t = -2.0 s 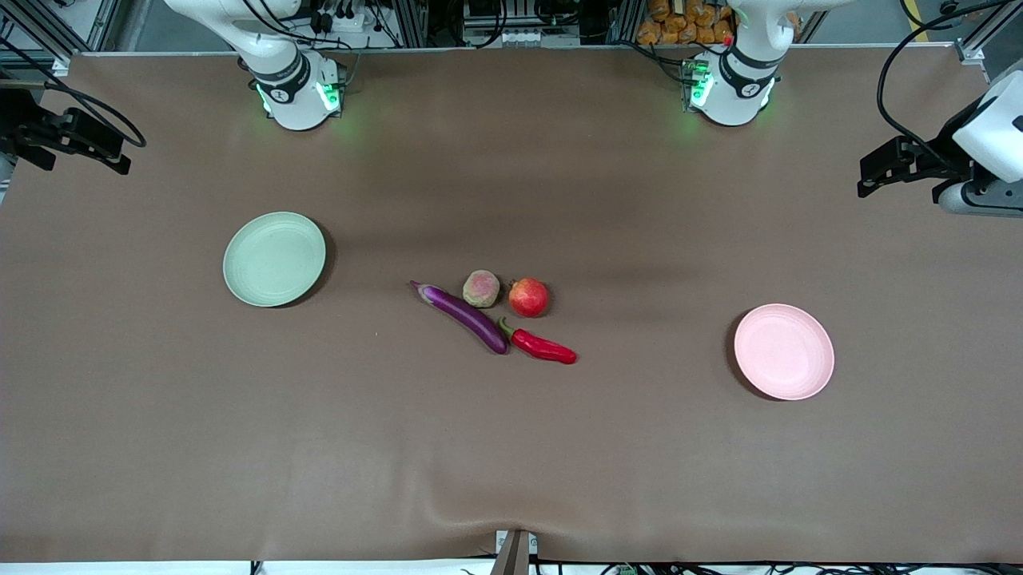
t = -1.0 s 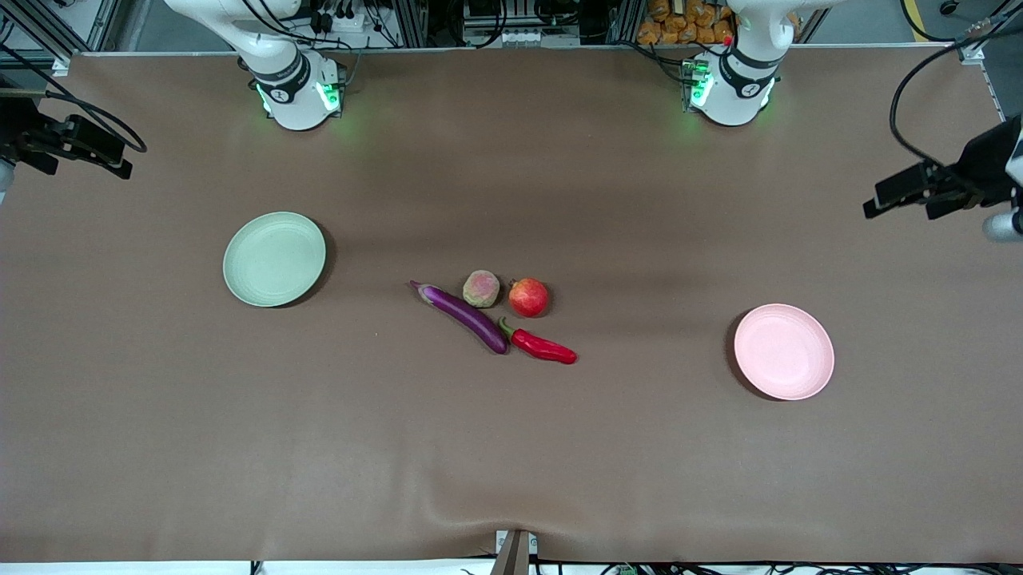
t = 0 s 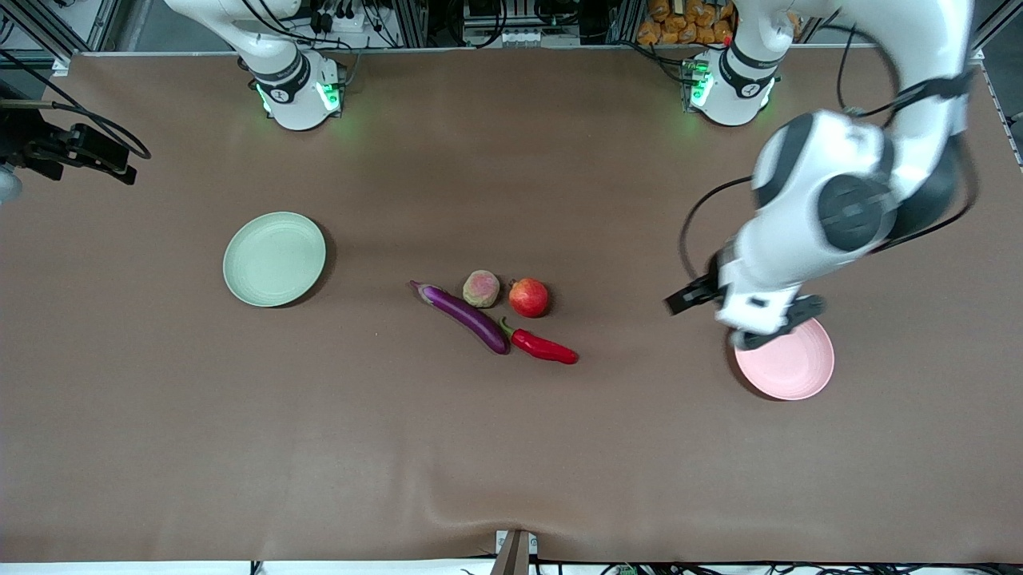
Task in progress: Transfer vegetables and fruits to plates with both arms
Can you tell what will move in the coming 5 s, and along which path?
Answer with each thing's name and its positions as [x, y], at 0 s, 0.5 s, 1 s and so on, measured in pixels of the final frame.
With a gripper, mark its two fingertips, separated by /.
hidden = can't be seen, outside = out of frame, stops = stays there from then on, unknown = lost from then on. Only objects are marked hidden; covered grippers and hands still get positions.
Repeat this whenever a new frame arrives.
red chili pepper: [542, 347] [542, 347] [542, 347] [542, 347] [542, 347] [542, 347] [542, 348] [565, 352] [636, 359] [721, 350] [779, 347]
robot's left gripper: [676, 305]/[722, 281] [602, 343]/[635, 311] [559, 357]/[578, 320] [546, 372]/[557, 334] [537, 379]/[548, 342] [523, 369]/[540, 334] [526, 360]/[535, 341] [538, 361]/[544, 348] [615, 374]/[625, 361] [704, 361]/[717, 350] [759, 353]/[776, 347]
robot's right gripper: [64, 174]/[132, 178] [65, 175]/[132, 178] [74, 179]/[140, 182] [104, 194]/[164, 194] [130, 214]/[187, 215] [186, 226]/[236, 228] [226, 219]/[272, 232] [287, 209]/[334, 229] [391, 218]/[434, 242] [465, 257]/[503, 281] [452, 269]/[486, 294]

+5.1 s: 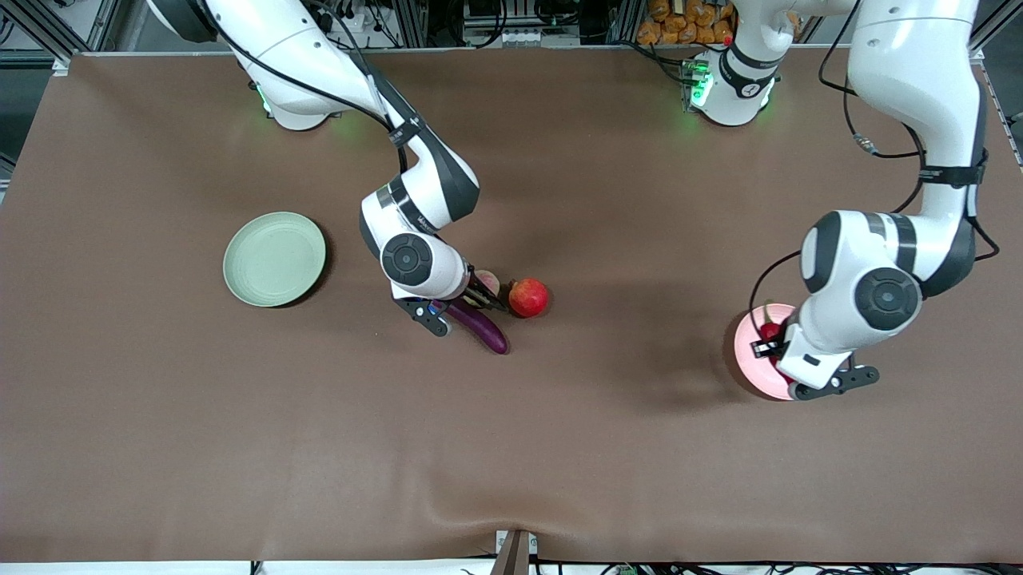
pink-green peach: [481, 289] [462, 284] [442, 279] [393, 270] [305, 255] [257, 249] [253, 248] [253, 248] hidden hidden hidden
robot's left gripper: [765, 353]/[781, 348] [795, 355]/[811, 354] [787, 343]/[802, 343] [778, 347]/[818, 348] [733, 355]/[782, 352] [634, 340]/[681, 328] [542, 321]/[582, 300] [488, 324]/[517, 294] [457, 323]/[483, 295] [464, 331]/[484, 308] [469, 335]/[479, 323]
robot's right gripper: [454, 271]/[487, 296] [463, 270]/[494, 296] [465, 276]/[488, 293] [358, 257]/[389, 269] [260, 255]/[289, 258] [237, 249]/[263, 248] [225, 244]/[261, 243] [267, 245]/[306, 253] [301, 244]/[342, 259] [304, 245]/[344, 262] [319, 246]/[360, 266]

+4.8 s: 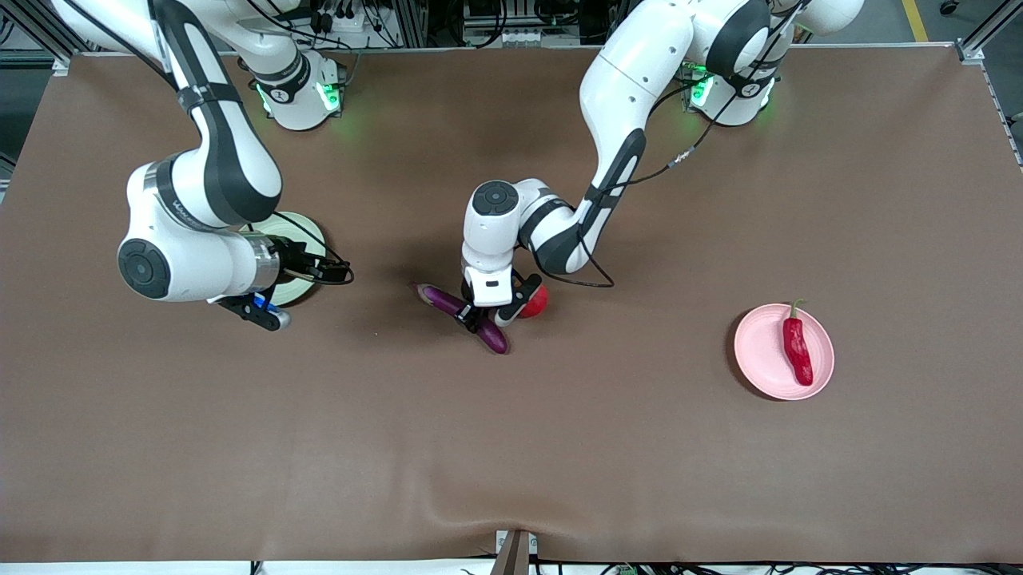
purple eggplant: [464, 316] [474, 334] [566, 352] [655, 357] [726, 344] [769, 341] [771, 341] [768, 344] [773, 349] stops
red pomegranate: [529, 297] [529, 297] [529, 297] [529, 297] [529, 298] [522, 303] [474, 300] [375, 287] [313, 271] [287, 273] [296, 266]
robot's left gripper: [470, 330]/[481, 317] [483, 348]/[493, 336] [553, 356]/[564, 341] [671, 386]/[685, 372] [735, 372]/[754, 365] [766, 360]/[785, 360] [763, 353]/[783, 355] [760, 361]/[779, 363] [768, 366]/[788, 368] [763, 365]/[788, 368] [755, 367]/[803, 371]
robot's right gripper: [306, 247]/[346, 266] [335, 248]/[373, 271] [402, 256]/[438, 285] [477, 273]/[507, 304] [519, 278]/[544, 309] [514, 290]/[539, 311] [469, 287]/[496, 310] [352, 273]/[389, 289] [297, 263]/[331, 270] [251, 260]/[287, 264] [238, 273]/[278, 274]

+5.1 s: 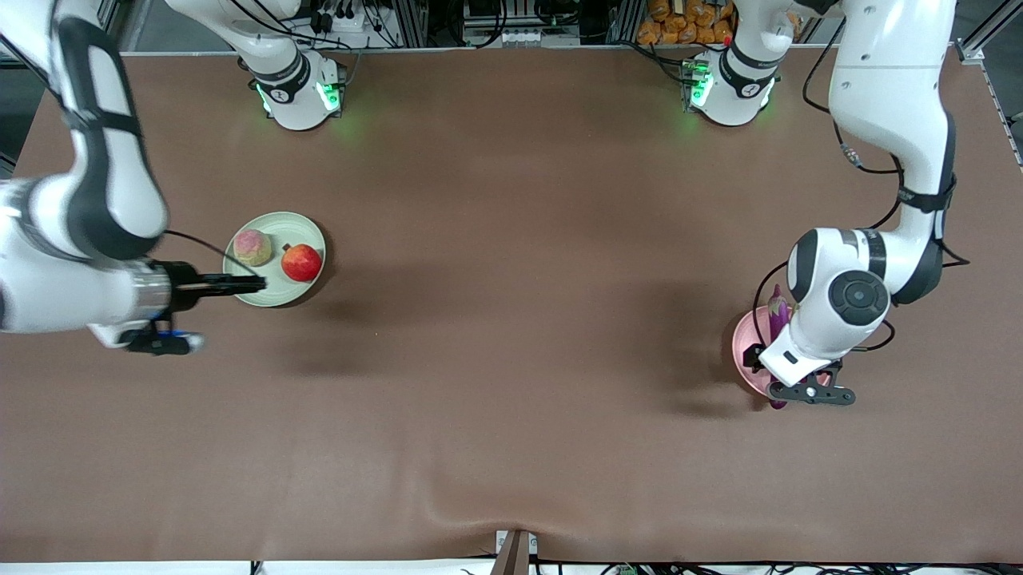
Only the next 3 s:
robot's left gripper: [756, 370]/[805, 374] [795, 337]/[853, 340] [813, 254]/[877, 258] [827, 203]/[894, 207] [842, 185]/[914, 191] stops
robot's right gripper: [219, 283]/[261, 283] [135, 283]/[187, 281] [68, 192]/[132, 187] [66, 170]/[129, 165] [61, 177]/[129, 174] [48, 180]/[120, 172] [48, 180]/[118, 173]

